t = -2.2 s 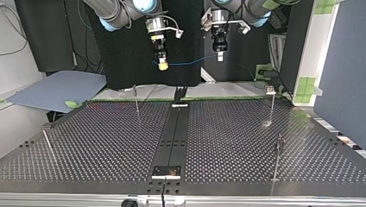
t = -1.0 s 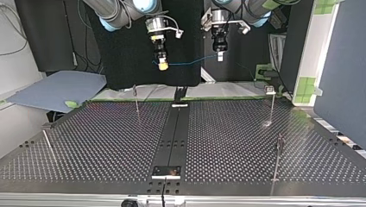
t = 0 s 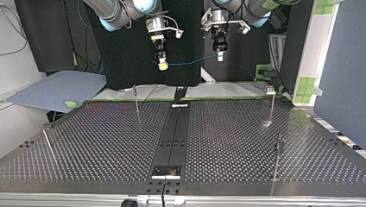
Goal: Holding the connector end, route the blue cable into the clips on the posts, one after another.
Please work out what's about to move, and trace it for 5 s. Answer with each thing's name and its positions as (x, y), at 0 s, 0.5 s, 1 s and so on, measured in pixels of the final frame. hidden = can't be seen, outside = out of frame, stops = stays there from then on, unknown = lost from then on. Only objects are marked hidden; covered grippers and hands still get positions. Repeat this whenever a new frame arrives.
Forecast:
blue cable: (209, 57) (209, 57) (209, 57) (209, 57) (209, 57) (209, 57) (210, 56) (212, 55) (213, 55) (215, 56) (221, 59)
robot's left gripper: (220, 60) (220, 60) (220, 60) (220, 60) (220, 60) (220, 60) (220, 60) (222, 59) (224, 58) (225, 60) (234, 60)
robot's right gripper: (164, 66) (164, 66) (164, 66) (164, 66) (164, 66) (164, 66) (164, 66) (167, 62) (167, 56) (169, 58) (176, 65)

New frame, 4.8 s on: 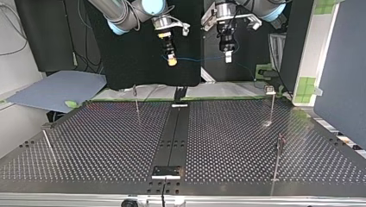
blue cable: (218, 57) (224, 61) (228, 72) (232, 83) (237, 89) (243, 98) (249, 107) (256, 114) (260, 122) (260, 124) (261, 125)
robot's left gripper: (229, 61) (238, 65) (246, 78) (256, 91) (264, 95) (279, 107) (283, 115) (295, 127) (298, 137) (302, 138) (301, 143)
robot's right gripper: (173, 61) (180, 70) (187, 77) (190, 87) (196, 93) (201, 99) (205, 108) (211, 115) (217, 117) (222, 117) (220, 120)

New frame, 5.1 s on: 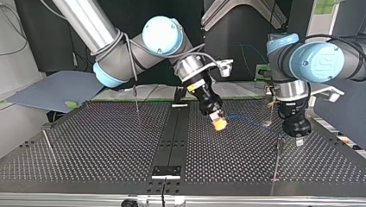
blue cable: (261, 126) (260, 131) (259, 136) (258, 140) (255, 141) (255, 143) (255, 144) (255, 145) (256, 144) (257, 145) (257, 149)
robot's left gripper: (300, 144) (298, 149) (301, 153) (305, 158) (301, 162) (300, 166) (303, 168) (300, 167) (303, 163) (293, 152) (283, 129)
robot's right gripper: (221, 121) (215, 126) (206, 132) (202, 134) (194, 140) (193, 146) (192, 153) stops

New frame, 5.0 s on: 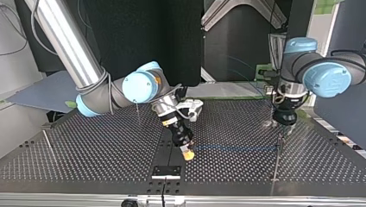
robot's left gripper: (283, 129) (285, 121) (286, 118) (283, 115) (280, 125) (280, 126) (281, 126) (275, 124) (264, 135) (252, 149) (250, 153)

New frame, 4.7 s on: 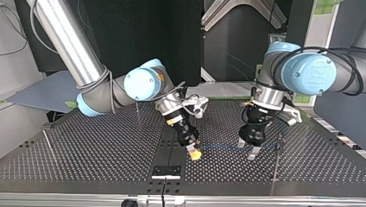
blue cable: (260, 148) (260, 147) (260, 147) (260, 147) (260, 146) (260, 145) (260, 145) (260, 142) (259, 138) (257, 138) (255, 137)
robot's left gripper: (247, 152) (250, 153) (252, 153) (250, 151) (257, 152) (258, 152) (259, 152) (255, 151) (240, 141) (224, 131) (211, 122)
robot's right gripper: (197, 151) (197, 151) (196, 151) (196, 150) (197, 150) (197, 150) (197, 149) (195, 146) (191, 134) (184, 124) (178, 112)

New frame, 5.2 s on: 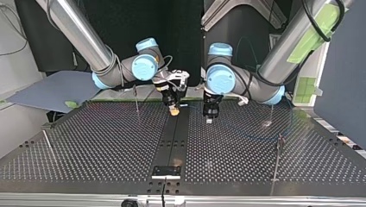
blue cable: (254, 137) (251, 135) (248, 132) (242, 127) (237, 121) (234, 117) (231, 117) (229, 115) (226, 109) (223, 111) (218, 110)
robot's left gripper: (209, 121) (201, 113) (198, 101) (186, 91) (180, 86) (175, 83) (167, 76) (170, 76) (161, 70) (153, 72) (145, 79)
robot's right gripper: (176, 108) (170, 100) (165, 92) (160, 85) (152, 80) (145, 74) (140, 73) (131, 70) (122, 70) (124, 72) (122, 74)

